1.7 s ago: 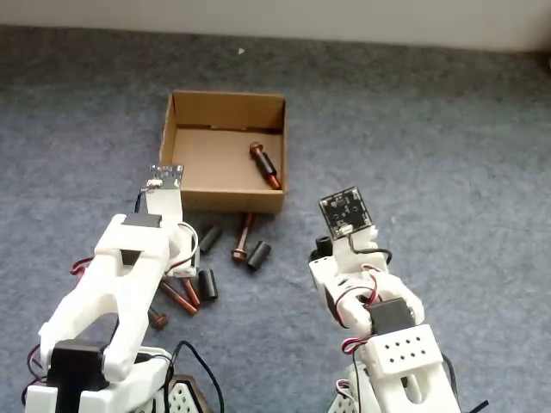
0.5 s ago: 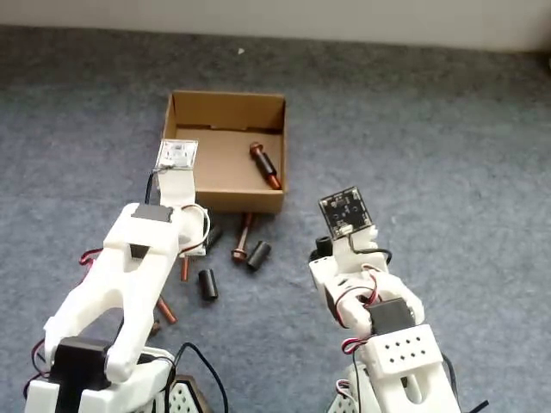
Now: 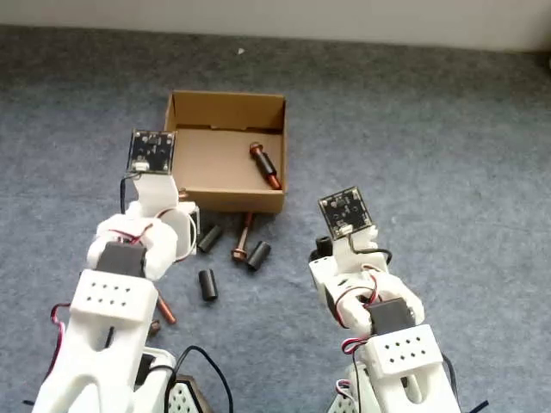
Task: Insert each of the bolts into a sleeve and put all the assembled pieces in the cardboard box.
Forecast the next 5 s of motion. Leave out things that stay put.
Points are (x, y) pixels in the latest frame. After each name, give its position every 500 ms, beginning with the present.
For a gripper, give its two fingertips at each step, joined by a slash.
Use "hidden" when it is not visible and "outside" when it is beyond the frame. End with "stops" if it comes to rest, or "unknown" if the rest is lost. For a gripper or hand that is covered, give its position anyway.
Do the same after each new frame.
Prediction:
copper bolt: (183, 215) (183, 210) (205, 205) (224, 200) (227, 199) (242, 206) (247, 212) (252, 218) (260, 223) (282, 224) (292, 220)
black sleeve: (325, 250) (326, 246) (319, 238) (289, 233) (257, 236) (257, 238) (259, 236) (260, 233) (265, 230) (282, 226) (292, 224)
left gripper: (176, 203)/(189, 204) (174, 200)/(190, 201) (195, 194)/(213, 196) (214, 187)/(234, 189) (214, 186)/(237, 187) (226, 194)/(250, 195) (231, 200)/(254, 202) (237, 207)/(258, 209) (242, 213)/(262, 216) (248, 217)/(265, 223) (248, 219)/(251, 221)
right gripper: (316, 253)/(334, 246) (315, 249)/(335, 242) (306, 239)/(327, 231) (277, 234)/(297, 221) (245, 240)/(263, 223) (244, 244)/(259, 225) (247, 243)/(263, 224) (251, 241)/(266, 222) (256, 237)/(272, 219) (269, 228)/(289, 212) (277, 220)/(300, 209)

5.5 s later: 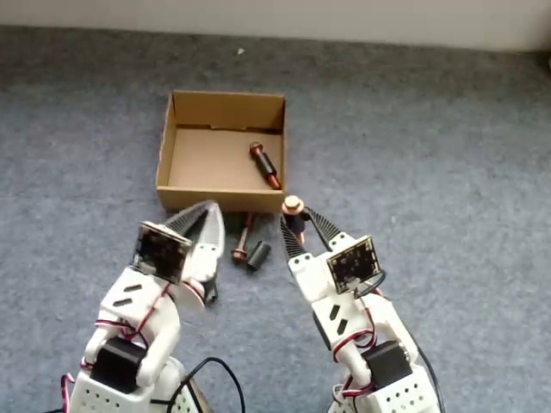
copper bolt: (296, 219) (302, 218) (303, 221) (292, 208) (261, 166) (245, 155) (241, 161) hidden (249, 166) stops
black sleeve: (296, 222) (302, 220) (303, 224) (292, 210) (260, 166) (243, 153) (238, 157) hidden hidden (246, 163) (246, 163)
left gripper: (209, 202)/(215, 204) (126, 210)/(132, 210) (116, 226)/(123, 226) (123, 231)/(130, 231) (126, 233)/(133, 233) stops
right gripper: (282, 216)/(305, 207) (288, 215)/(311, 206) (289, 219)/(312, 210) (278, 207)/(300, 198) (247, 165)/(268, 156) (231, 154)/(251, 145) (228, 158)/(249, 149) (231, 152)/(256, 144) (248, 168)/(272, 161) (264, 207)/(288, 205) (255, 232)/(279, 234)

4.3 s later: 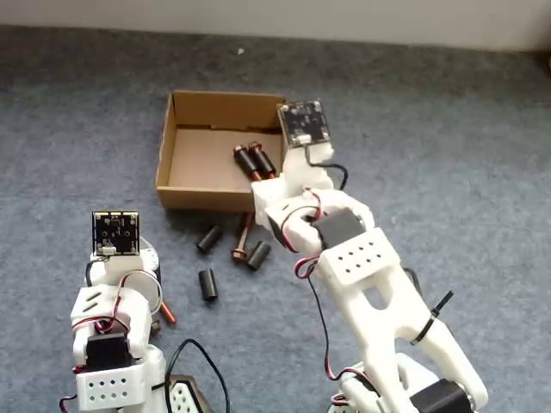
black sleeve: (258, 256) hidden hidden hidden hidden hidden (321, 214) (338, 208) stops
left gripper: (127, 234)/(134, 234) (127, 234)/(134, 234) (127, 234)/(134, 234) (127, 234)/(134, 234) (127, 234)/(134, 234) (128, 234)/(135, 234) (131, 234)/(138, 235) (126, 223)/(133, 224) (133, 226)/(142, 228) (138, 254)/(153, 256) (141, 281)/(167, 282)
right gripper: (268, 197)/(292, 194) (259, 222)/(282, 223) (250, 246)/(273, 251) (257, 242)/(279, 247) (269, 231)/(288, 235) (286, 221)/(304, 224) (313, 213)/(331, 217) (329, 206)/(347, 212) stops

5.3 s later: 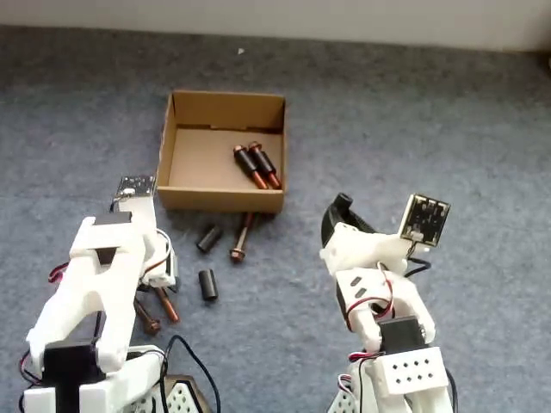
copper bolt: (163, 297) (161, 281) (159, 255) (161, 219) (173, 208) (191, 206) (224, 202) (244, 211) (241, 208) (245, 211) (253, 220)
black sleeve: (340, 206) (340, 206) (337, 206) (330, 207) (311, 215) (287, 222) (270, 230) (263, 227) (257, 229) stops
copper bolt: (139, 309) hidden hidden hidden hidden hidden hidden hidden hidden hidden (123, 311)
left gripper: (145, 289)/(173, 288) (150, 270)/(169, 269) (153, 241)/(165, 241) (153, 205)/(167, 205) (163, 197)/(181, 197) (180, 195)/(200, 196) (211, 188)/(234, 189) (230, 196)/(255, 200) (226, 195)/(251, 197) (229, 199)/(252, 201) (239, 206)/(260, 210)
right gripper: (331, 204)/(350, 211) (331, 204)/(350, 211) (328, 205)/(346, 211) (321, 207)/(339, 212) (302, 217)/(320, 214) (277, 229)/(296, 219) (261, 236)/(281, 224) (255, 239)/(271, 219) (248, 241)/(264, 220) stops

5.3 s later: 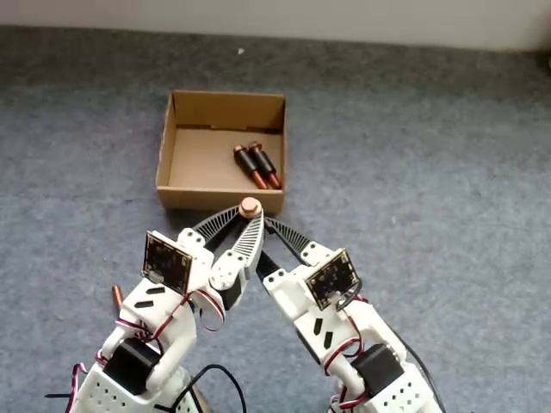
copper bolt: (255, 222) (260, 222) (269, 222) (273, 222) (278, 219) (279, 204) (272, 170) (270, 157) (275, 170) (274, 174) (273, 175)
black sleeve: (258, 227) (262, 225) (269, 224) (273, 224) (278, 221) (279, 206) (272, 172) (271, 159) (275, 170) (274, 174) (274, 176)
left gripper: (241, 207)/(262, 212) (236, 209)/(261, 219) (200, 215)/(228, 219) (150, 218)/(175, 215) (140, 227)/(153, 226) (133, 232)/(140, 232) (133, 232)/(140, 232) (133, 232)/(140, 232) (133, 232)/(140, 232) (130, 233)/(137, 233) (121, 233)/(128, 233)
right gripper: (252, 240)/(266, 219) (255, 235)/(271, 216) (260, 226)/(280, 213) (263, 223)/(284, 213) (267, 220)/(290, 211) (267, 204)/(289, 197) (260, 170)/(281, 164) (260, 158)/(280, 151) (267, 162)/(290, 152) (259, 167)/(286, 156) (231, 208)/(256, 198)

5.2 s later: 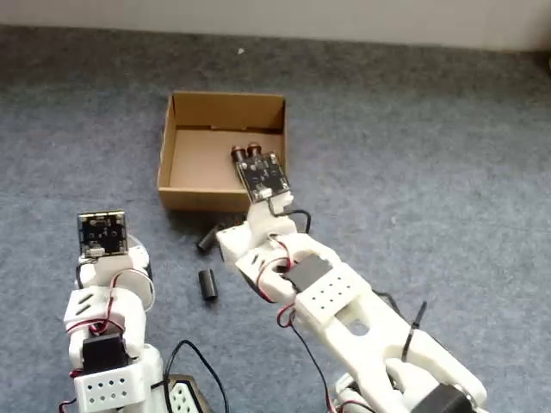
black sleeve: (208, 285) (208, 285) hidden hidden hidden (307, 225) (333, 215) (341, 210) stops
left gripper: (118, 233)/(125, 233) (84, 239)/(90, 237) (85, 239)/(92, 237) (90, 237)/(96, 235) (89, 237)/(96, 235) (98, 235)/(104, 234) (144, 228)/(151, 229) (186, 224)/(197, 228) (207, 228)/(222, 234) (219, 235)/(235, 240) (230, 242)/(247, 247)
right gripper: (220, 225)/(244, 215) (199, 271)/(223, 262) (195, 288)/(218, 279) (202, 280)/(220, 273) (231, 245)/(249, 240) (297, 225)/(316, 223) (323, 214)/(343, 216) (331, 209)/(350, 212) stops

